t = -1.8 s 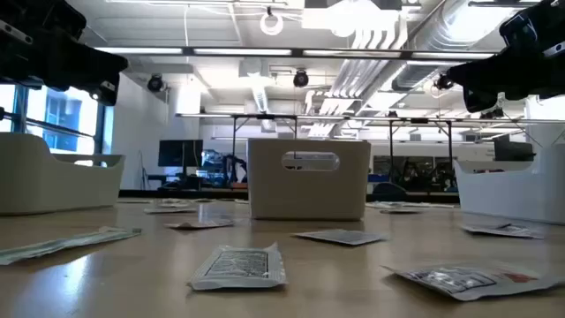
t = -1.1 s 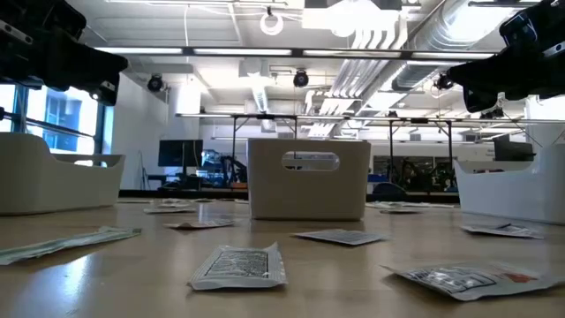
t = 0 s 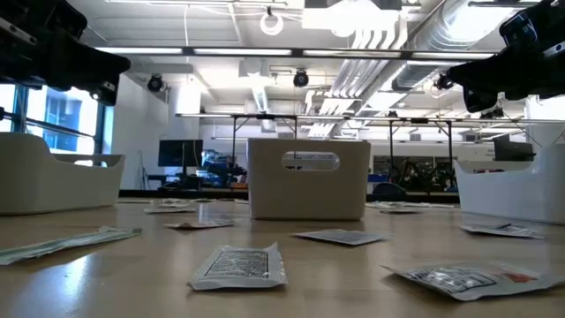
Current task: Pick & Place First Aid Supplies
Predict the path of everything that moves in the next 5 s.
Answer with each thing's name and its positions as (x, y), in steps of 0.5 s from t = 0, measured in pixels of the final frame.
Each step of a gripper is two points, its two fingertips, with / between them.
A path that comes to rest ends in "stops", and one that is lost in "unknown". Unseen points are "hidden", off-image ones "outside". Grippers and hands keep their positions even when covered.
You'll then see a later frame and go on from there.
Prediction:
robot's left gripper: (126, 69)/(126, 68) (126, 69)/(126, 69) (142, 58)/(141, 57) (169, 75)/(166, 70) (201, 106)/(202, 103) (215, 128)/(218, 127) (209, 123)/(204, 120) (201, 174)/(200, 179) (197, 192)/(196, 199) (202, 193)/(205, 200) (191, 202)/(193, 206)

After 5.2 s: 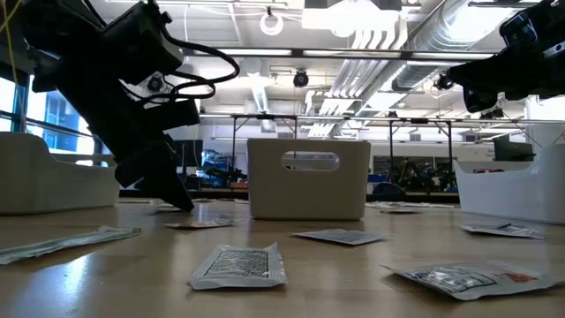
small white sachet: (169, 209) (169, 209) (168, 209) (168, 209) (171, 208) (174, 207) (177, 206) (186, 195) (224, 149) (279, 129) hidden
robot's left gripper: (191, 204)/(191, 205) (205, 195)/(205, 195) (201, 194)/(202, 195) (193, 192)/(201, 194) (189, 202)/(198, 204) (186, 211)/(196, 213) (190, 212)/(192, 212) (193, 206)/(193, 206) (264, 119)/(264, 119) (315, 127)/(315, 127) (318, 174)/(319, 174)

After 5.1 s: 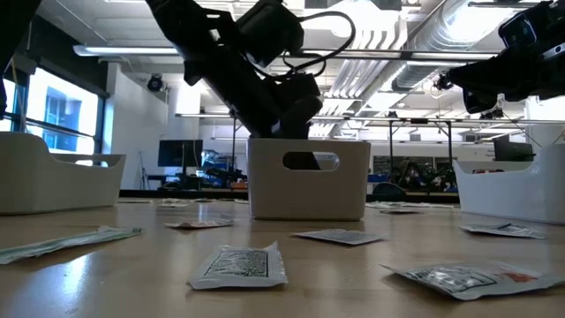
white sachet with red print: (200, 224) (200, 224) (200, 224) (200, 224) (200, 224) (200, 224) (200, 224) (200, 224) (206, 222) (211, 217) (207, 200)
robot's left gripper: (317, 174)/(320, 174) (309, 120)/(313, 116) (211, 92)/(204, 89) (186, 135)/(177, 133) (191, 166)/(177, 166) (207, 198)/(195, 203) (202, 218)/(191, 225) (203, 226)/(194, 232) (197, 235)/(195, 237) (200, 217)/(200, 217) (200, 177)/(200, 177)

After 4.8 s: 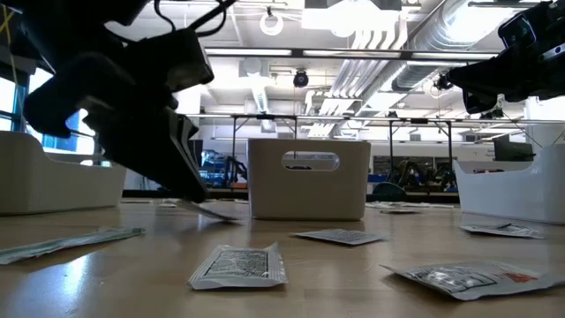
white sachet with red print: (207, 210) (207, 184) (245, 126) (288, 98) (292, 143) hidden hidden hidden hidden hidden hidden
robot's left gripper: (202, 191)/(202, 191) (208, 151)/(208, 151) (248, 84)/(248, 84) (291, 67)/(291, 67) (300, 121)/(300, 121) (299, 153)/(299, 153) (293, 134)/(295, 132) (218, 132)/(222, 131) (195, 172)/(202, 174) (178, 193)/(186, 194) (175, 192)/(186, 194)

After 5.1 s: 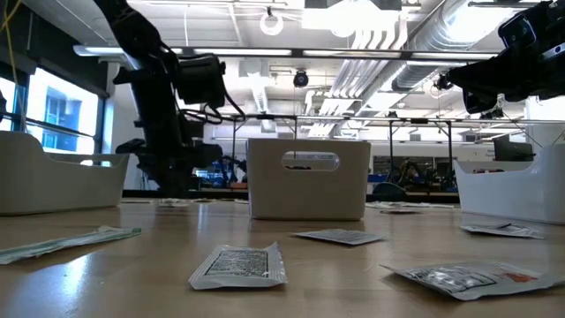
small white sachet: (173, 205) (173, 205) (176, 205) (179, 204) (182, 206) (182, 206) (185, 206) (189, 205) (200, 197) (210, 167) hidden
robot's left gripper: (174, 193)/(186, 195) (171, 203)/(184, 206) (175, 207)/(181, 209) (177, 206)/(177, 206) (198, 183)/(198, 183) (189, 195)/(199, 196) (191, 203)/(204, 205) (193, 212)/(202, 214) (203, 204)/(204, 204) (238, 141)/(238, 141) (298, 103)/(298, 103)

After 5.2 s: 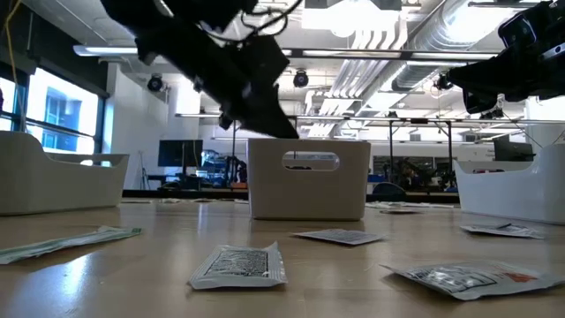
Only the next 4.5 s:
small white sachet: (246, 201) (246, 201) (246, 201) (246, 201) (246, 201) (247, 201) (247, 201) (250, 191) (261, 142) (288, 116)
robot's left gripper: (298, 136)/(298, 136) (303, 166)/(309, 165) (265, 126)/(271, 123) (233, 175)/(240, 174) (232, 200)/(245, 199) (236, 204)/(244, 203) (237, 205)/(239, 205) (239, 195)/(239, 195) (245, 136)/(245, 136) (278, 99)/(278, 99)

